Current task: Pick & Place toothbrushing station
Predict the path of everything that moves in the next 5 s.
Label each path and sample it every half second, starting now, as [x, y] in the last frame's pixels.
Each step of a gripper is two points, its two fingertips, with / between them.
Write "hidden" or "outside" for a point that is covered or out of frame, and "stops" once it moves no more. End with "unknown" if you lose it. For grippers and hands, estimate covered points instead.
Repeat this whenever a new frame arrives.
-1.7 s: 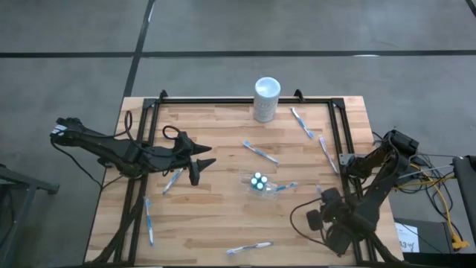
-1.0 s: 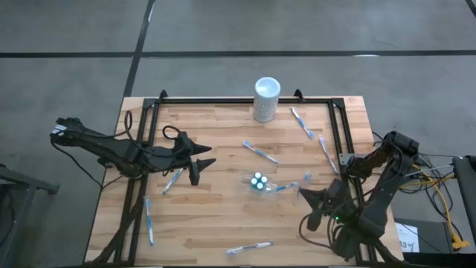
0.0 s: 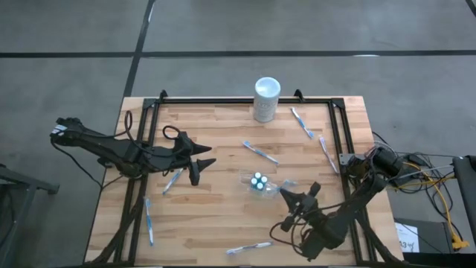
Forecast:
wrapped blue toothbrush: [280, 188] [279, 187] [278, 185] [277, 183] [276, 184] [274, 185] [269, 187] [265, 188] stops
robot's right gripper: [281, 190]/[281, 190] [278, 189]/[278, 189] [279, 185]/[279, 185] [277, 183]/[277, 183] [276, 186]/[276, 186] [274, 188]/[276, 186] [272, 190]/[276, 186] [277, 183]/[280, 180] [292, 166]/[295, 162] [298, 149]/[301, 146] [313, 131]/[317, 130]

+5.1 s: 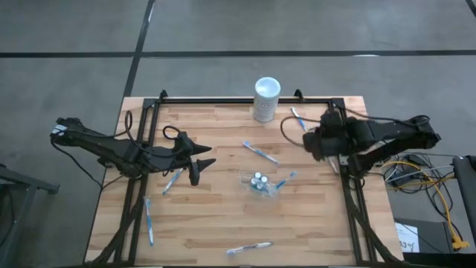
wrapped blue toothbrush: [302, 123] [302, 123] [302, 123] [302, 123] [302, 123] [302, 123] hidden hidden hidden [312, 114] [301, 136]
robot's right gripper: [316, 129]/[321, 127] [316, 125]/[324, 121] [309, 128]/[316, 126] [309, 131]/[316, 128] [307, 137]/[314, 133] [307, 140]/[312, 136] [308, 138]/[309, 138] [312, 133]/[313, 133] [318, 127]/[318, 127] [321, 137]/[321, 137] [316, 153]/[316, 152]

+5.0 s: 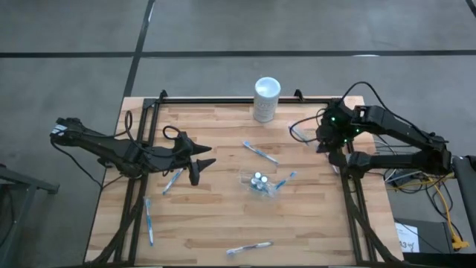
wrapped blue toothbrush: [301, 136] [295, 147] [295, 147] [295, 144] [286, 151] [278, 157] [275, 159] [275, 159] [275, 159] [272, 160] [268, 159]
robot's left gripper: [211, 149]/[216, 159] [211, 148]/[216, 159] [211, 148]/[216, 159] [211, 148]/[216, 158] [217, 137]/[222, 147] [233, 126]/[238, 135] [253, 127]/[257, 139] [258, 134]/[262, 146] [260, 141]/[262, 153] [261, 137]/[263, 149] [265, 139]/[267, 151]
robot's right gripper: [316, 153]/[316, 152] [305, 162]/[305, 161] [305, 162]/[305, 161] [305, 161]/[305, 160] [300, 157]/[300, 156] [292, 169]/[292, 168] [287, 174]/[287, 173] [285, 174]/[285, 173] [284, 173]/[284, 173] [280, 174]/[280, 174] [277, 176]/[277, 175]

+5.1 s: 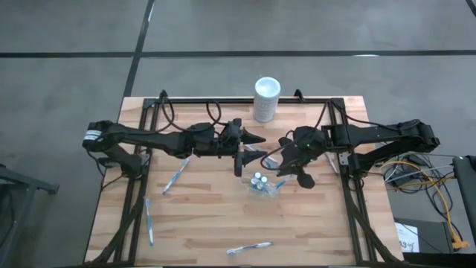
robot's right gripper: [277, 176]/[277, 176] [277, 176]/[277, 175] [277, 176]/[277, 175] [277, 176]/[276, 175] [277, 176]/[276, 175] [275, 171]/[275, 170] stops

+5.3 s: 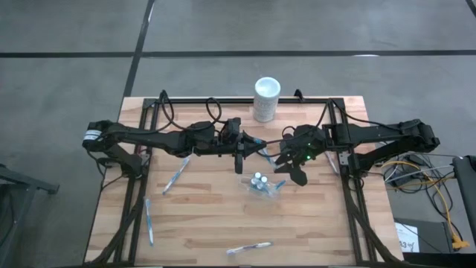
wrapped blue toothbrush: [266, 153] [266, 153] [266, 153] [267, 150] [269, 144] [265, 144] [262, 145] [257, 145] [251, 143] [251, 141] [251, 139]
robot's left gripper: [265, 142]/[265, 144] [265, 142]/[265, 144] [265, 142]/[265, 144] [266, 139]/[266, 140] [265, 133]/[266, 135] [265, 135]/[266, 137] [265, 137]/[265, 139] [245, 136]/[245, 138] [239, 134]/[239, 135] stops
robot's right gripper: [275, 173]/[274, 167] [275, 173]/[274, 167] [278, 170]/[277, 164] [294, 170]/[293, 164] [296, 175]/[295, 169] [294, 174]/[292, 168] [297, 167]/[296, 160] [295, 165]/[293, 159] [279, 172]/[277, 167] [273, 170]/[271, 166] [258, 167]/[256, 162]

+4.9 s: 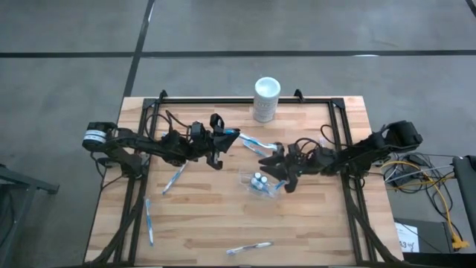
robot's right gripper: [260, 168]/[259, 162] [261, 160]/[260, 155] [264, 155]/[264, 149] [262, 159]/[261, 154] [261, 156]/[261, 152] [265, 150]/[265, 145] [268, 145]/[268, 139] [268, 142]/[269, 136] [263, 154]/[263, 149] [265, 150]/[265, 145] [267, 145]/[267, 140]

